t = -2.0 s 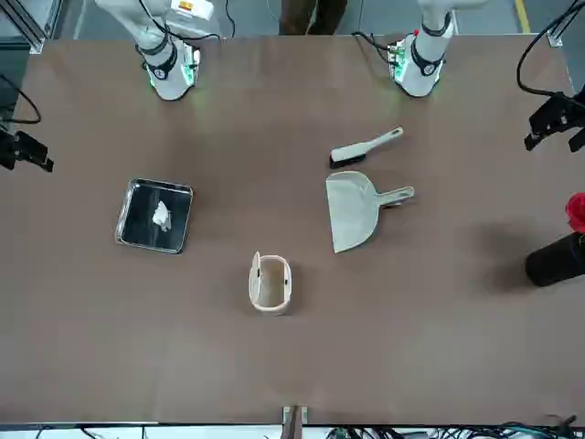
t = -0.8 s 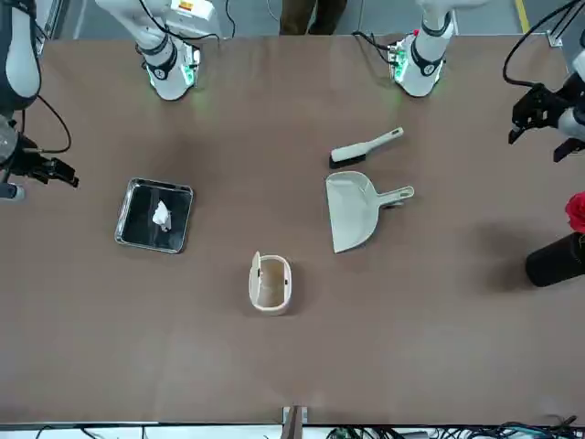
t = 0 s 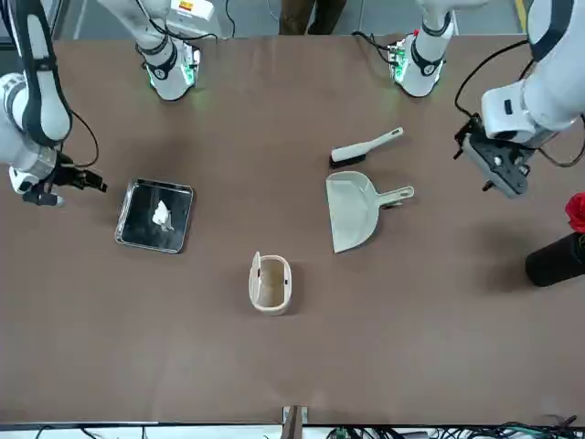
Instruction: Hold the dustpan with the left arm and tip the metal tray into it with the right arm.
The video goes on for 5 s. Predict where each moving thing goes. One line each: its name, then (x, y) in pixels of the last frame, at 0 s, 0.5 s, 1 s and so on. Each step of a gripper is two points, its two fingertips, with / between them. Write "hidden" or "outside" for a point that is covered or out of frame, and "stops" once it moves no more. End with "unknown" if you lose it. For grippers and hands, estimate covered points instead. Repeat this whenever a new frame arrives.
metal tray: (154, 216) (154, 216) (154, 216) (154, 216) (155, 217) (158, 223) (159, 228) (158, 230) (157, 224) (163, 215) (173, 205)
crumpled white paper: (162, 216) (162, 216) (162, 216) (162, 216) (162, 217) (165, 223) (167, 227) (167, 229) (167, 223) (172, 213) (183, 203)
left gripper: (105, 192)/(83, 189) (122, 208)/(112, 204) (125, 211)/(117, 206) (128, 215)/(122, 209) (130, 218)/(126, 211) (129, 221)/(127, 215) (128, 224)/(126, 219) (125, 230)/(123, 225) (123, 228)/(121, 221) (128, 219)/(126, 213) (138, 208)/(136, 201)
right gripper: (455, 158)/(484, 190) (445, 181)/(467, 204) (426, 184)/(447, 205) (407, 187)/(427, 206) (391, 190)/(409, 208) (391, 191)/(404, 212) (391, 192)/(400, 215) (391, 191)/(400, 213) (393, 192)/(400, 210) stops

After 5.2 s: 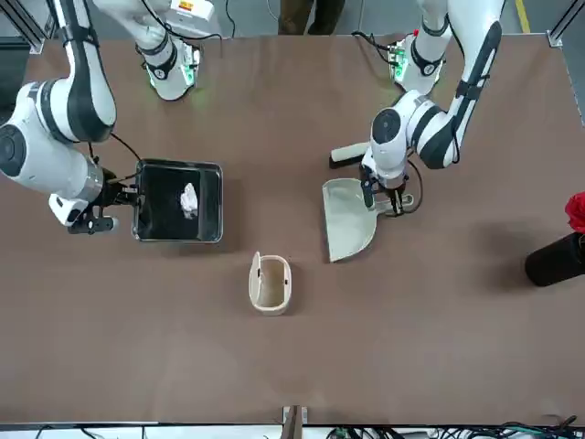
metal tray: (178, 201) (190, 195) (201, 190) (216, 182) (231, 173) (242, 171) (244, 176) (241, 180) (250, 181) (245, 179) (244, 183)
crumpled white paper: (188, 199) (206, 196) (223, 193) (242, 188) (262, 182) (274, 180) (275, 182) (271, 185) (277, 183) (276, 182) (290, 196)
pale green dustpan: (356, 216) (335, 199) (315, 183) (305, 184) (297, 190) stops
left gripper: (143, 202)/(141, 195) (155, 193)/(154, 185) (168, 183)/(167, 175) (188, 171)/(188, 163) (209, 159)/(211, 151) (225, 149)/(228, 142) (230, 149)/(234, 143) (227, 146)/(232, 142) (236, 144)/(241, 140) stops
right gripper: (392, 198)/(399, 215) (372, 184)/(377, 200) (351, 169)/(355, 184) (341, 171)/(344, 186) (332, 178)/(336, 192) stops

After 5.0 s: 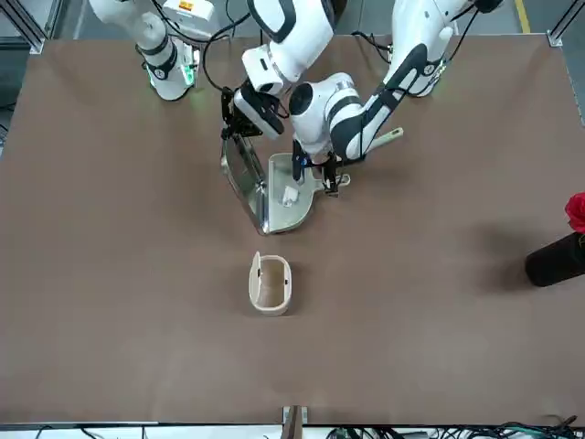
metal tray: (244, 183) (225, 192) (207, 200) (178, 207) (154, 204) (147, 193) (149, 197) (151, 202) (157, 211) (160, 213) (163, 213)
crumpled white paper: (290, 196) (299, 195) (309, 195) (323, 209) (333, 239) (328, 258) (313, 262) (307, 261) (298, 257) (296, 259) (292, 259)
pale green dustpan: (296, 191) (305, 192) (314, 193) (328, 210) (337, 243) (336, 270) (332, 285) (326, 285) (314, 280) (310, 281) (304, 280)
left gripper: (232, 144)/(238, 140) (209, 160)/(214, 154) (186, 177)/(190, 169) (146, 185)/(149, 177) (114, 185)/(115, 177) (107, 183)/(108, 176) (112, 192)/(112, 185) (118, 198)/(117, 192) (127, 209)/(125, 203) (129, 215)/(124, 208) (127, 213)/(120, 208)
right gripper: (329, 178)/(333, 192) (340, 176)/(345, 190) (352, 174)/(356, 188) (373, 181)/(378, 196) (387, 204)/(395, 218) (382, 223)/(390, 236) (370, 231)/(379, 244) (367, 237)/(377, 250) (353, 236)/(364, 247) (347, 237)/(358, 249) (340, 236)/(350, 248)

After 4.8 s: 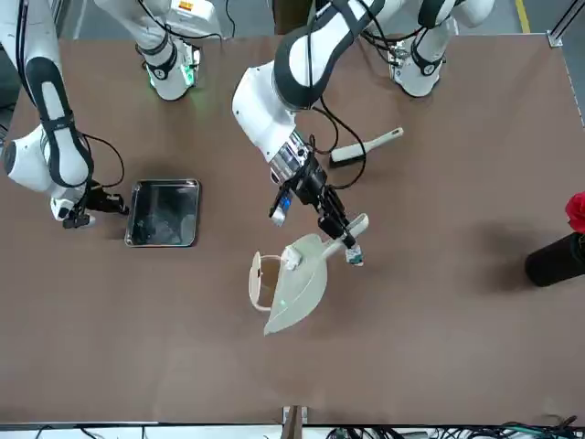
crumpled white paper: (292, 258) (292, 261) (293, 267) (285, 261) (272, 289) (269, 296) stops
pale green dustpan: (305, 279) (303, 282) (302, 285) (298, 282) (297, 279) (305, 261) (324, 247) (344, 229) (361, 209) stops
left gripper: (129, 214)/(122, 209) (125, 210)/(117, 206) (114, 217)/(95, 220) (84, 195)/(55, 195) (71, 174)/(35, 173) (68, 156)/(29, 156) (76, 149)/(36, 151) (82, 148)/(41, 151) (84, 156)/(44, 156) (72, 152)/(33, 152) (80, 149)/(41, 152)
right gripper: (342, 235)/(352, 247) (338, 238)/(348, 250) (332, 241)/(341, 252) (331, 234)/(340, 246) (332, 232)/(341, 243) (341, 215)/(350, 226) (369, 207)/(378, 219) (393, 202)/(400, 216) (407, 195)/(412, 211) stops

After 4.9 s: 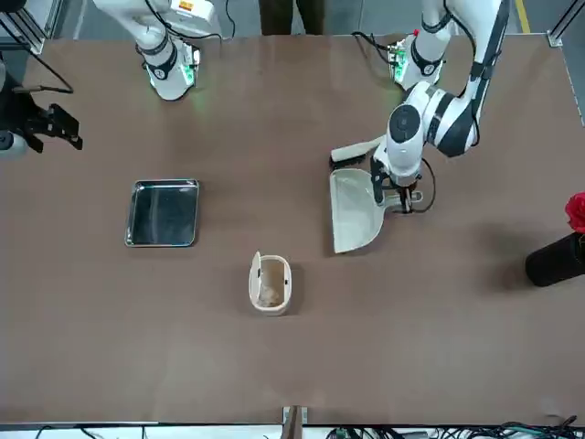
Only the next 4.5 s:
right gripper: (404, 196)/(408, 212) (400, 192)/(405, 209) (399, 190)/(404, 207) (395, 190)/(408, 208) (411, 190)/(435, 210) (452, 176)/(482, 199) (488, 157)/(528, 167) (524, 150)/(570, 151) (533, 134)/(578, 133) (528, 145)/(572, 144)

